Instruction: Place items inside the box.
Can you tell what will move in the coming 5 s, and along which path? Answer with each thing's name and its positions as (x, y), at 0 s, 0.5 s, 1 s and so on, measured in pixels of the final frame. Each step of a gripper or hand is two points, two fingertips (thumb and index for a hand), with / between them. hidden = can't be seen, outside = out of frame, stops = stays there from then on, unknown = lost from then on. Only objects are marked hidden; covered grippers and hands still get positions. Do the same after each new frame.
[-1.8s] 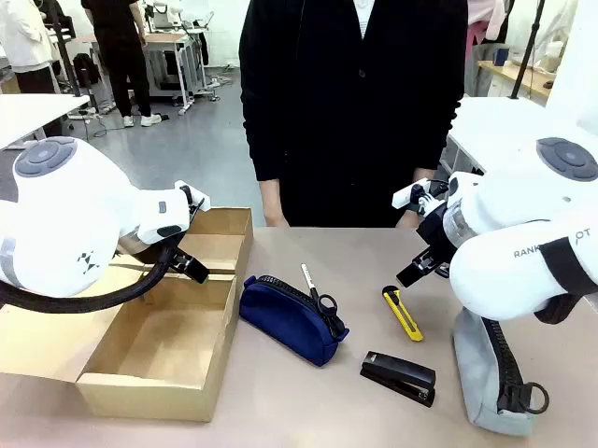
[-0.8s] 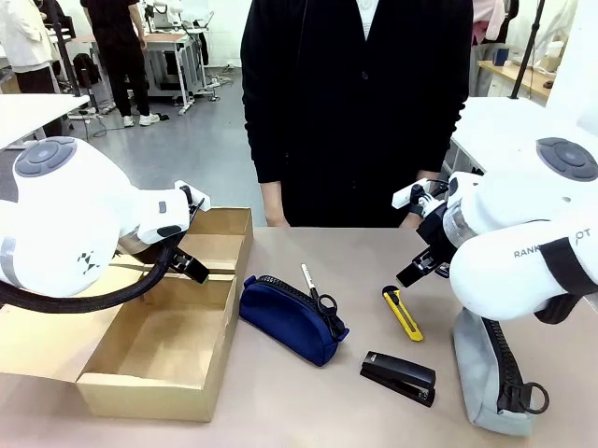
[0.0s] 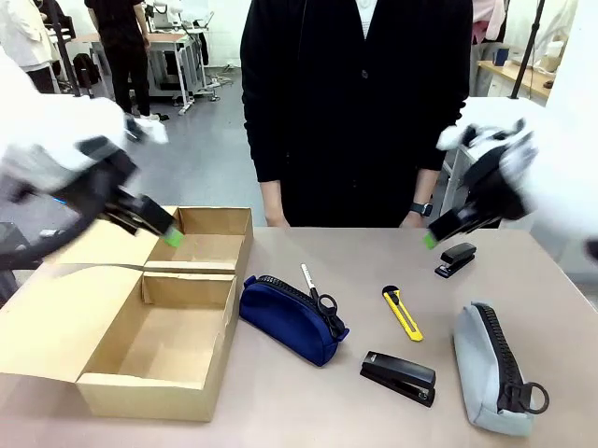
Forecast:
black stapler: (398, 379) (398, 379) (398, 379) (398, 379) (398, 379) (398, 379) (395, 340) (364, 247) (335, 178) (205, 220) (199, 235)
hand on the left: (289, 231)/(281, 244) (290, 231)/(282, 243) (291, 230)/(283, 243) (292, 230)/(284, 243) (289, 230)/(281, 243) (281, 228)/(274, 239) (283, 225)/(275, 235) (314, 200)/(310, 217) (329, 171)/(334, 193) (214, 219)/(192, 221) (252, 203)/(240, 208)
hand on the right: (399, 229)/(404, 243) (397, 229)/(403, 242) (394, 229)/(401, 241) (395, 228)/(402, 240) (387, 230)/(390, 245) (385, 301)/(396, 327) (388, 310)/(409, 327) (362, 237)/(372, 253) (333, 168)/(335, 186) (371, 217)/(375, 225) (376, 223)/(381, 233)
robot's left gripper: (183, 230)/(147, 218) (16, 205)/(1, 224) outside outside stops
robot's right gripper: (468, 231)/(431, 241) outside outside outside outside outside outside outside outside/(586, 250) (596, 252)/(568, 258) (511, 219)/(509, 243)

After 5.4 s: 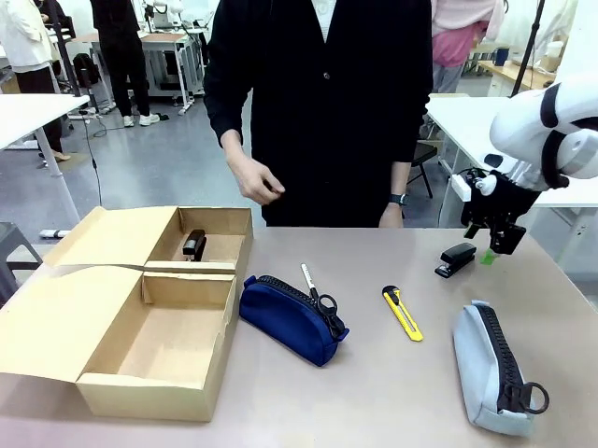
black stapler: (456, 259) (456, 259) (456, 259) (456, 259) (457, 261) (460, 264) (462, 266) (480, 260) (514, 262) (536, 289) (512, 288)
navy blue pencil case: (292, 319) (292, 319) (292, 319) (292, 319) (292, 319) (292, 319) (292, 319) (292, 318) (293, 286) (294, 212) (229, 210)
hand on the left: (283, 190)/(278, 198) (264, 227)/(254, 240) (258, 227)/(248, 241) (265, 228)/(255, 240) (275, 228)/(267, 239) (292, 223)/(284, 233) (310, 241)/(298, 254) (325, 292)/(302, 307) (319, 280)/(296, 291) (291, 204)/(281, 217) (222, 206)/(208, 220)
hand on the right: (379, 228)/(386, 239) (380, 227)/(387, 239) (385, 228)/(391, 240) (384, 228)/(391, 240) (385, 228)/(392, 240) stops
robot's right gripper: (471, 238)/(485, 261) (460, 244)/(475, 267) (448, 251)/(466, 273) (454, 260)/(477, 281) (455, 265)/(472, 280) (458, 269)/(467, 276) (459, 268)/(469, 276) (470, 260)/(477, 268) (524, 274)/(528, 285) (540, 298)/(542, 311) (511, 295)/(509, 304)

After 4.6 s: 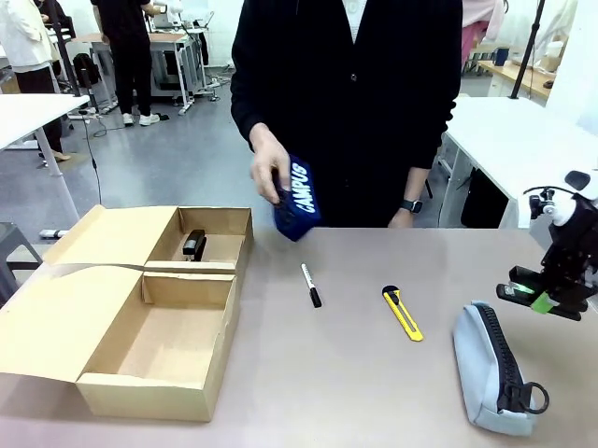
black stapler: (540, 294) (505, 287) (503, 287) (502, 287) (475, 280) (447, 275) (434, 276) (431, 275) (340, 265) (236, 278) (200, 303)
navy blue pencil case: (294, 197) (213, 214) (217, 226) (222, 238) (224, 242) (224, 242) (224, 242) (224, 242) (224, 242) hidden hidden
hand on the left: (286, 189)/(278, 203) (206, 210)/(191, 224) (218, 222)/(202, 233) (230, 233)/(213, 242) (277, 216)/(269, 224) (288, 212)/(282, 222) (263, 228)/(252, 239) (259, 229)/(249, 242) (260, 229)/(249, 242) outside outside
hand on the right: (388, 227)/(395, 238) (388, 227)/(395, 238) (387, 227)/(394, 238) (386, 227)/(394, 238) (383, 227)/(390, 238) (377, 226)/(385, 237) (373, 226)/(382, 237) (375, 227)/(383, 238) (377, 227)/(385, 238) (380, 227)/(387, 238) (387, 227)/(394, 239)
robot's right gripper: (538, 297)/(540, 310) (505, 293)/(501, 301) (504, 293)/(500, 300) (501, 293)/(496, 299) (481, 287)/(475, 291) (451, 284)/(441, 285) (451, 284)/(441, 285) (429, 286)/(417, 283) (344, 263)/(327, 258) (237, 281)/(217, 280) (175, 316)/(153, 318)

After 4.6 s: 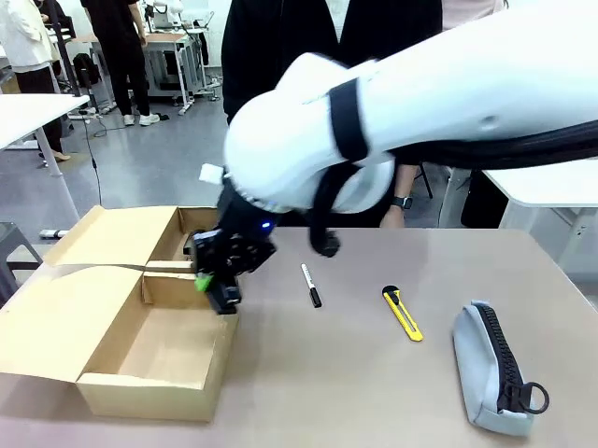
black stapler: (216, 282) (196, 308) (177, 334) (174, 362) stops
white marker with black cap: (311, 286) (311, 286) (311, 286) (309, 281) hidden hidden hidden hidden (180, 249) stops
hand on the left: outside outside outside (317, 289)/(306, 297) outside outside outside outside (297, 213)/(292, 222) (263, 233)/(254, 245) outside
hand on the right: (380, 227)/(388, 238) (388, 227)/(395, 239) (396, 228)/(403, 239) (402, 228)/(408, 240) (402, 228)/(408, 240) (402, 228)/(408, 241) (399, 228)/(405, 241) (394, 228)/(400, 241) (390, 228)/(396, 240) (377, 227)/(385, 239) (379, 227)/(387, 239)
robot's right gripper: (220, 289)/(200, 289) (173, 322)/(151, 324) (175, 327)/(142, 333) (179, 324)/(136, 331) (186, 316)/(131, 326) (191, 300)/(131, 306) (293, 284)/(241, 282) (463, 288)/(463, 271) outside outside outside

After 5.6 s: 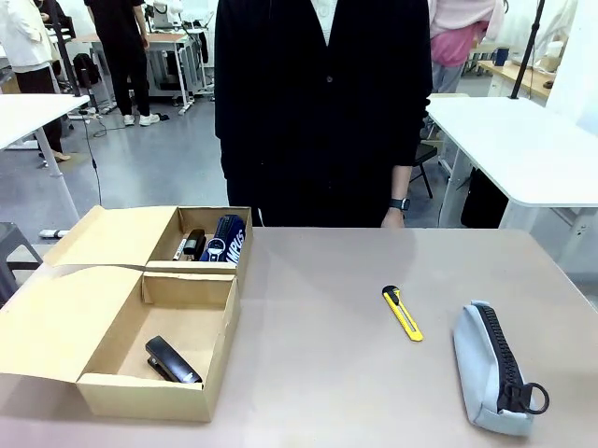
yellow utility knife: (403, 313) (403, 313) (403, 313) (404, 313) (372, 275) (301, 203) (200, 217) (203, 242) stops
hand on the left: outside outside outside (276, 235)/(266, 248) (287, 223)/(282, 236) (299, 199)/(306, 211) (198, 210)/(192, 221) (206, 234)/(196, 240) (265, 201)/(256, 212) (284, 224)/(277, 233) outside
hand on the right: (381, 227)/(389, 239) (372, 223)/(377, 228) (383, 267)/(393, 282) (394, 312)/(409, 337) (369, 271)/(377, 293) (312, 198)/(305, 209) (356, 204)/(359, 214) (389, 226)/(395, 237) (381, 227)/(388, 238) (375, 227)/(383, 238) (375, 228)/(383, 239)
robot's right gripper: outside outside/(577, 226) (584, 292)/(526, 268) outside outside outside/(586, 246) (552, 327)/(491, 311) (540, 351)/(478, 340) (521, 378)/(463, 364) (494, 371)/(480, 367) (487, 369)/(486, 369)

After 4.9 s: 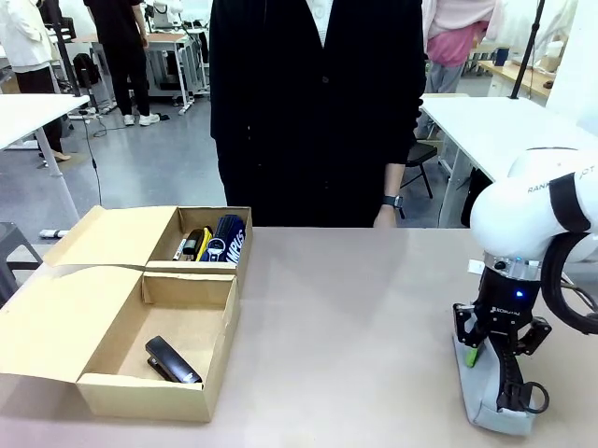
light blue pencil case: (493, 370) (494, 369) (500, 336) (459, 281) (442, 280) (363, 264) (362, 254) (360, 262) (360, 265) stops
cardboard box with hinged lid: (154, 243) (154, 243) (154, 243) (154, 243) (154, 243) (155, 239) (164, 225) (189, 230) (199, 237) (199, 243) (199, 245)
hand on the left: outside outside outside (257, 227)/(247, 238) (211, 202)/(198, 208) (159, 189)/(155, 206) (166, 171)/(163, 188) (214, 174)/(196, 183) (241, 190)/(224, 191) (249, 205)/(239, 207) (252, 207)/(243, 215)
hand on the right: (374, 227)/(382, 238) (382, 231)/(389, 244) (383, 229)/(390, 242) (343, 207)/(345, 217) (208, 205)/(206, 220) (130, 219)/(112, 248) (131, 214)/(115, 242) (188, 209)/(170, 243) (222, 225)/(214, 253) (231, 243)/(232, 263) (235, 255)/(243, 276)
robot's right gripper: (489, 370)/(483, 369) (490, 368)/(485, 367) (493, 334)/(489, 332) (449, 275)/(444, 273) (444, 276)/(440, 273) (340, 265)/(336, 264) (359, 248)/(355, 247) (353, 262)/(349, 261) stops

